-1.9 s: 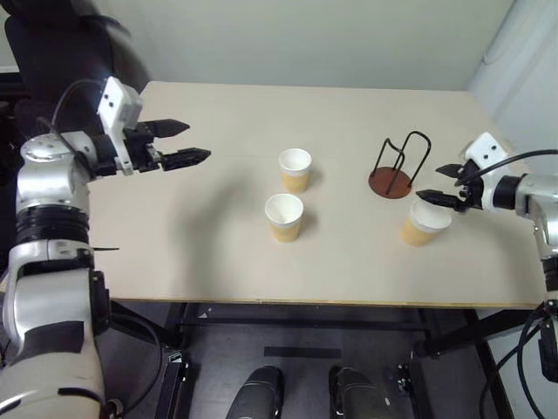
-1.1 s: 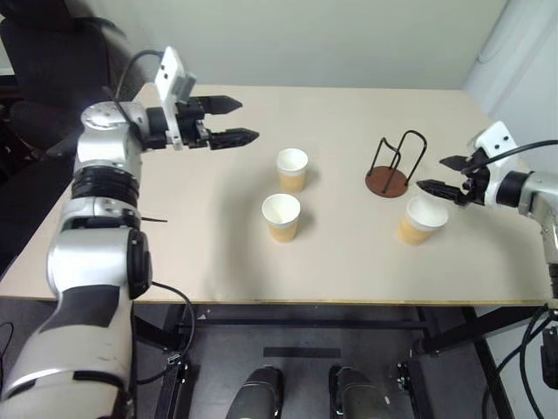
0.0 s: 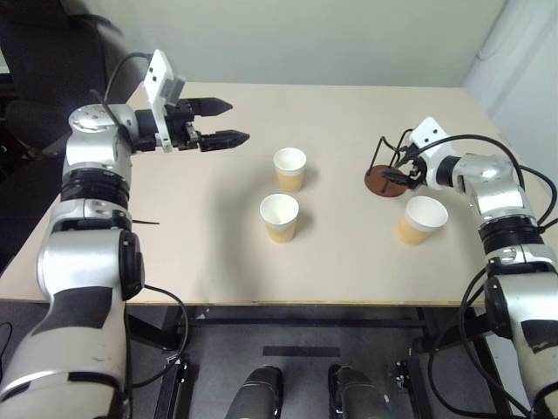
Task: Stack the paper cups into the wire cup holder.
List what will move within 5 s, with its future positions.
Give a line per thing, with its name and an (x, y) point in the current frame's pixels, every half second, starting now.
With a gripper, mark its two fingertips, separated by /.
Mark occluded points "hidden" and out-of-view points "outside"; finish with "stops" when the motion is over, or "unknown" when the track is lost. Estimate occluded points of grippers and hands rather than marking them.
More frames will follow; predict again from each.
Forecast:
wire cup holder with brown base: (394, 168) (389, 172) (366, 184) (353, 197) (343, 207) stops
left gripper: (233, 107)/(250, 136) (232, 107)/(248, 136) (233, 107)/(250, 138) (234, 113)/(250, 143) (232, 117)/(244, 148) (232, 139)/(239, 170) (243, 155)/(245, 188) (248, 164)/(247, 196) (249, 165)/(249, 198) stops
right gripper: (397, 153)/(381, 174) (382, 158)/(378, 164) (363, 175)/(361, 179) (353, 189)/(351, 194) (344, 200)/(342, 204) (341, 201)/(339, 205) (341, 201)/(339, 205) (341, 201)/(339, 205) (343, 202)/(341, 206) (346, 203)/(345, 207) (348, 203)/(347, 208)

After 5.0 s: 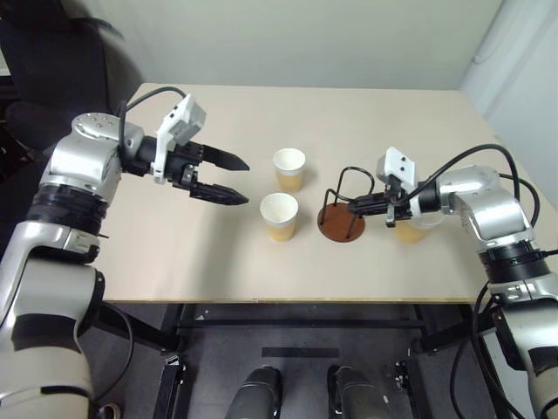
left gripper: (250, 169)/(249, 201) (251, 169)/(250, 201) (257, 168)/(257, 199) (255, 130)/(256, 170) (268, 134)/(262, 171) (284, 150)/(270, 180) (294, 156)/(279, 183) (299, 161)/(281, 186) (302, 163)/(284, 188) (303, 165)/(285, 189) (300, 169)/(288, 183)
right gripper: (348, 203)/(347, 208) (352, 198)/(349, 219) (370, 183)/(363, 207) (394, 162)/(383, 187) (404, 152)/(391, 177) (410, 146)/(396, 171) (412, 147)/(397, 172) (412, 148)/(397, 174) (413, 150)/(397, 176) (415, 150)/(399, 175) (418, 149)/(401, 175)

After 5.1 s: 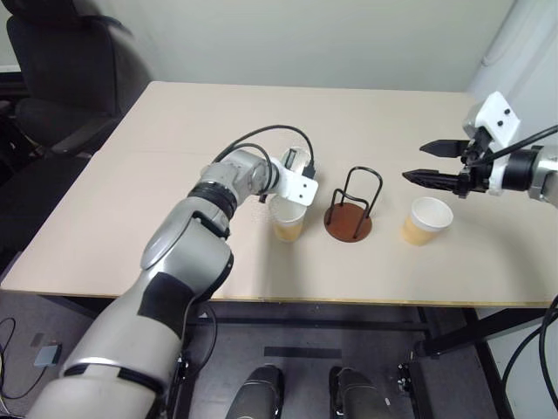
white and tan paper cup: (296, 169) (305, 150) (317, 125) (349, 135) (361, 142) (357, 162) (364, 177) (357, 208) stops
white and tan paper cup: (424, 221) (429, 222) (435, 223) (435, 223) (435, 223) (435, 223) (435, 223) (435, 223) (435, 223) (435, 223) (433, 217)
left gripper: (299, 170)/(289, 182) (307, 154)/(298, 164) (316, 132)/(310, 141) (345, 141)/(339, 150) (357, 148)/(350, 157) (352, 164)/(346, 174) (357, 180)/(351, 189) (365, 169)/(341, 207) (374, 144)/(361, 183) (335, 103)/(337, 138) (314, 118)/(311, 153)
right gripper: (418, 148)/(402, 175) (435, 152)/(419, 179) (452, 157)/(439, 186) (471, 163)/(458, 191) (479, 166)/(466, 193) (475, 170)/(464, 198) (472, 179)/(461, 206) (467, 148)/(455, 176) (465, 152)/(454, 179) (456, 194)/(450, 224) (430, 213)/(430, 242)

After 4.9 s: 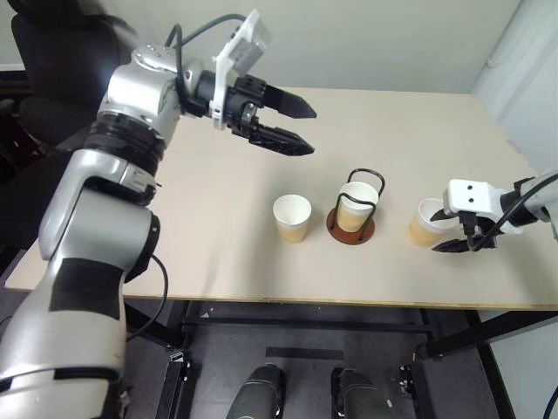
white and tan paper cup: (435, 223) (426, 190) (417, 156) (369, 154) (369, 164) (367, 174) (360, 187) (354, 200) stops
left gripper: (317, 116)/(315, 151) (299, 126)/(297, 161) (280, 136)/(279, 171) (279, 144)/(277, 177) (278, 143)/(277, 177) (278, 143)/(276, 177) (278, 144)/(276, 178) (277, 146)/(276, 180) (283, 156)/(275, 194) (295, 163)/(283, 200) (302, 176)/(289, 209)
right gripper: (430, 219)/(432, 249) (429, 189)/(422, 215) (428, 158)/(413, 180) (383, 156)/(368, 177) (384, 169)/(372, 188) (380, 177)/(372, 198) (368, 181)/(370, 207) (356, 184)/(368, 216) (383, 152)/(385, 190) (410, 144)/(406, 182) (425, 147)/(419, 184)

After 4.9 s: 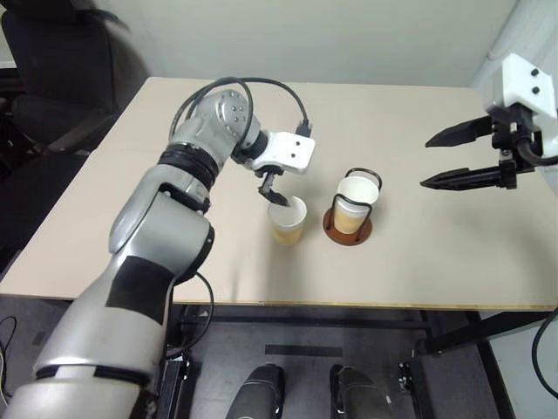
white and tan paper cup: (285, 220) (284, 218) (285, 216) (287, 216) (288, 216) (289, 216) (289, 216) (288, 216) (288, 216) (288, 216) (296, 200)
left gripper: (303, 170)/(289, 206) (298, 197)/(288, 223) (308, 161)/(305, 169) (309, 171)/(300, 189) (309, 180)/(294, 208) (310, 188)/(292, 217) (309, 194)/(291, 221) (306, 191)/(291, 216) (304, 189)/(290, 212) (305, 185)/(287, 212) (311, 174)/(299, 194)
right gripper: (425, 146)/(419, 183) (421, 152)/(416, 189) (437, 156)/(433, 192) (434, 143)/(430, 178) (431, 129)/(426, 164) (429, 129)/(423, 163) (429, 135)/(424, 169) (434, 136)/(428, 170) (438, 137)/(432, 171) (440, 141)/(435, 174) (451, 141)/(445, 172)

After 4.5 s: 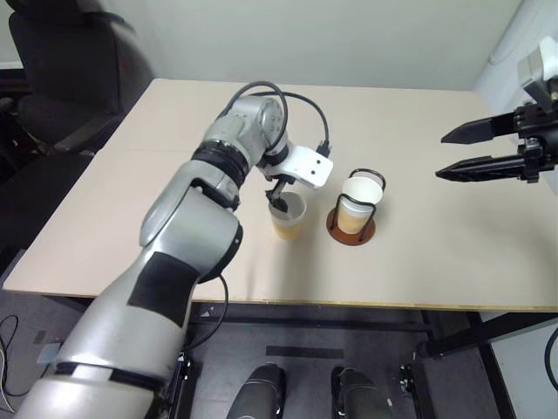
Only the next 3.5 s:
white and tan paper cup: (288, 216) (296, 200) (304, 184) (319, 165) (346, 164) (357, 173) (355, 185) (354, 194)
left gripper: (305, 185)/(287, 212) (311, 174)/(299, 194) (318, 163)/(311, 175) (333, 149)/(330, 155) (359, 146)/(356, 152) (370, 155)/(367, 161) (373, 151)/(369, 167) (387, 121)/(382, 160)
right gripper: (440, 141)/(435, 174) (451, 141)/(445, 172) (462, 141)/(456, 171) (473, 140)/(466, 167) (483, 145)/(475, 174) (486, 151)/(478, 179) (483, 155)/(474, 183) (477, 156)/(468, 184)

